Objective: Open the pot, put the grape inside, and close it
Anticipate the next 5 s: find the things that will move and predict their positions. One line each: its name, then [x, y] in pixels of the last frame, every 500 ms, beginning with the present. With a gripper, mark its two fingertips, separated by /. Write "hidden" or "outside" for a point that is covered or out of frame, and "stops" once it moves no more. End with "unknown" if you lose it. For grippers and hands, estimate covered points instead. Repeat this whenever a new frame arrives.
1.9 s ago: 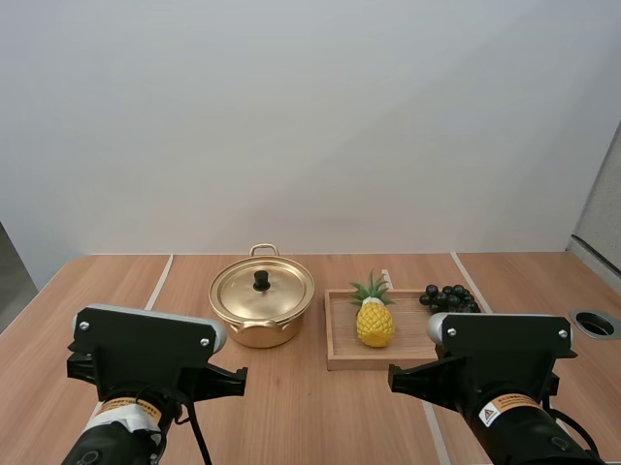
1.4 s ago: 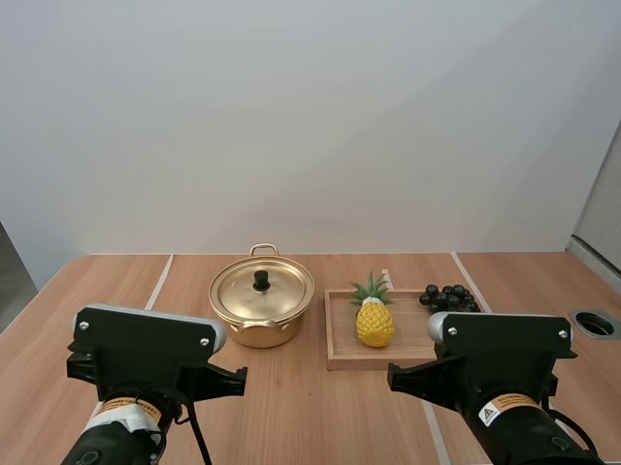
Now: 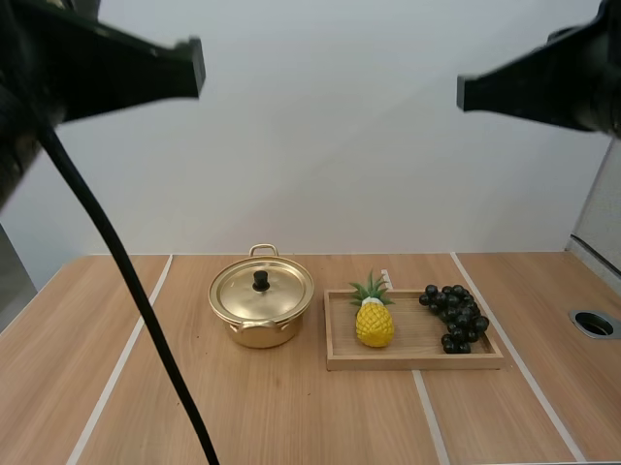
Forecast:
robot's left gripper: outside outside [175, 14]/[175, 14] [202, 95]/[202, 95] [215, 125]/[215, 125] [197, 128]/[249, 131] [207, 144]/[257, 150] [220, 227]/[264, 234] [227, 247]/[267, 257] [241, 257]/[277, 267] [243, 267]/[277, 278]
robot's right gripper: [538, 58]/[538, 58] outside [516, 82]/[516, 82] [494, 185]/[494, 185] [500, 220]/[500, 220] [495, 219]/[545, 210] [482, 222]/[544, 212] stops

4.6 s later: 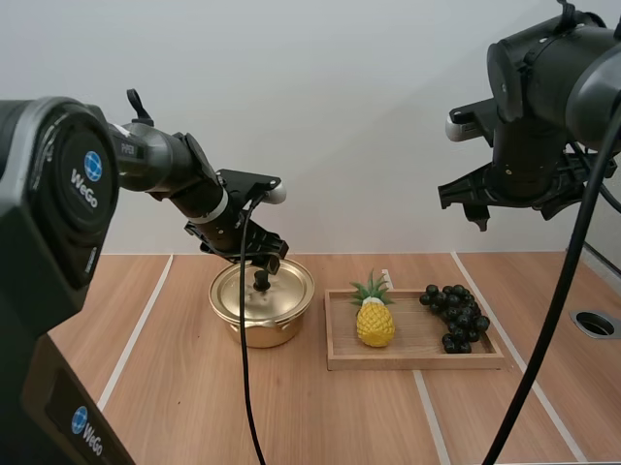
gold pot lid with black knob: [262, 289] [262, 289] [262, 272] [261, 251] [244, 158] [221, 44] hidden hidden hidden hidden hidden
robot's left gripper: [240, 259]/[277, 269] [243, 268]/[278, 279] [263, 274]/[276, 277] [259, 258]/[273, 261] [246, 161]/[262, 167] outside outside outside outside outside outside
robot's right gripper: [482, 222]/[543, 212] [482, 222]/[543, 212] [481, 222]/[543, 212] [481, 222]/[543, 212] [481, 222]/[543, 212] [467, 224]/[526, 213] [450, 209]/[506, 201] [427, 245]/[477, 241] [450, 264]/[500, 264] [440, 290]/[487, 290] [437, 307]/[481, 307]

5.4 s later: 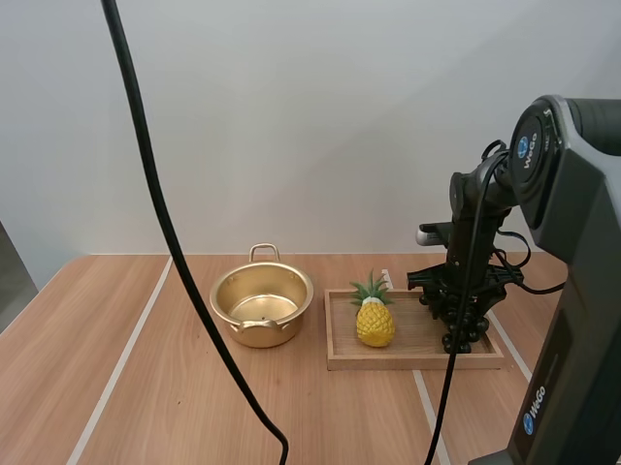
bunch of dark grapes: [457, 316] [461, 294] [465, 272] [465, 226] [462, 164] [374, 145] [279, 198] [253, 239] [255, 260] [260, 278] [266, 296]
robot's right gripper: [435, 314]/[480, 313] [444, 319]/[468, 318] [463, 277]/[476, 276] [479, 215]/[490, 214] [471, 149]/[482, 148] [373, 128]/[383, 127] [281, 185]/[289, 183] [256, 235]/[263, 231] [260, 266]/[266, 262] [270, 297]/[275, 293] [274, 300]/[279, 296]

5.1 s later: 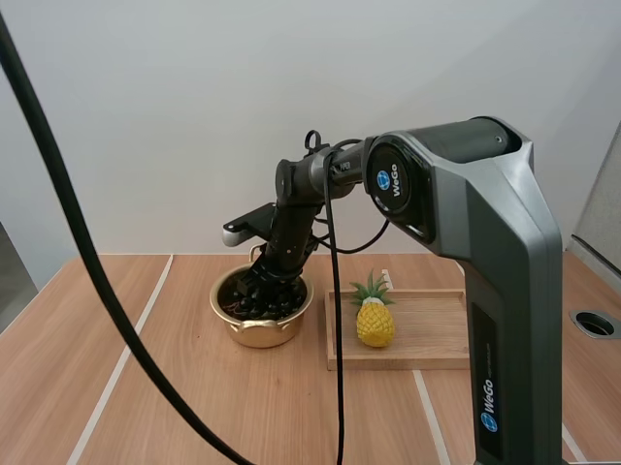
gold pot lid with black knob: hidden hidden hidden hidden hidden hidden [155, 22] [223, 133] [236, 203] [255, 241] [256, 261]
robot's left gripper: outside outside outside outside outside outside outside [212, 104]/[233, 107] [229, 177]/[246, 182] [250, 220]/[265, 223] [255, 242]/[269, 246]
robot's right gripper: [273, 299]/[279, 296] [255, 301]/[288, 286] [246, 262]/[282, 248] [276, 179]/[315, 164] [367, 83]/[417, 73] [463, 22]/[514, 17] [497, 57]/[497, 57] [517, 44]/[517, 44] [518, 43]/[519, 43] [518, 42]/[519, 42] [526, 35]/[526, 35]

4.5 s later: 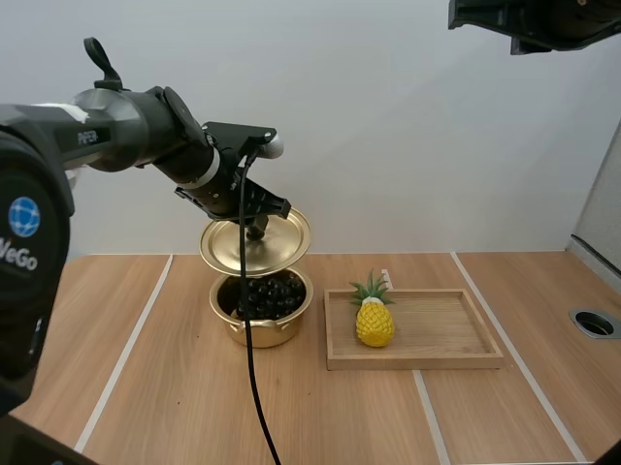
gold pot lid with black knob: [255, 241] [256, 261] [257, 281] [258, 286] stops
robot's left gripper: [250, 220]/[265, 223] [255, 242]/[269, 246] [254, 262]/[268, 266] [261, 262]/[275, 266] [257, 264]/[271, 268] [257, 272]/[271, 276] [258, 273]/[272, 277] [249, 268]/[284, 278] [244, 265]/[282, 273] [235, 251]/[273, 257] [214, 141]/[214, 141]

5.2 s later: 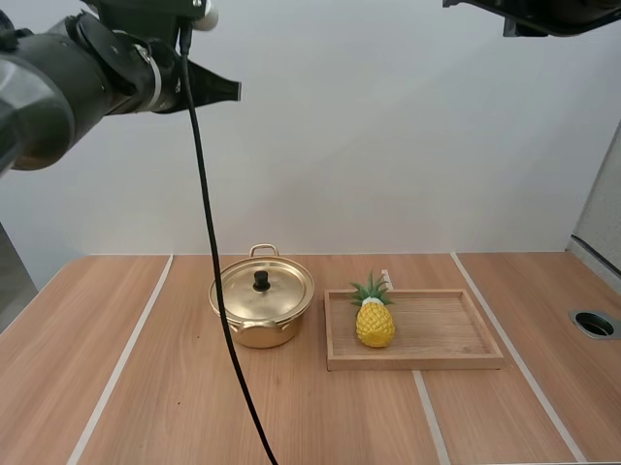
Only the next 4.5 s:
robot's left gripper: [188, 82]/[188, 82] outside [123, 69]/[123, 69] [115, 66]/[115, 66] [139, 149]/[139, 149] [172, 260]/[172, 260] [184, 301]/[184, 301] [185, 302]/[185, 302] [190, 304]/[190, 304] [190, 311]/[190, 311]
robot's right gripper: [510, 22]/[510, 22] [473, 67]/[474, 67] [452, 100]/[452, 100] [454, 158]/[454, 158] [453, 200]/[453, 200] [460, 281]/[460, 281] [455, 328]/[455, 328] [454, 327]/[454, 327] [440, 329]/[440, 329] [436, 345]/[436, 345]

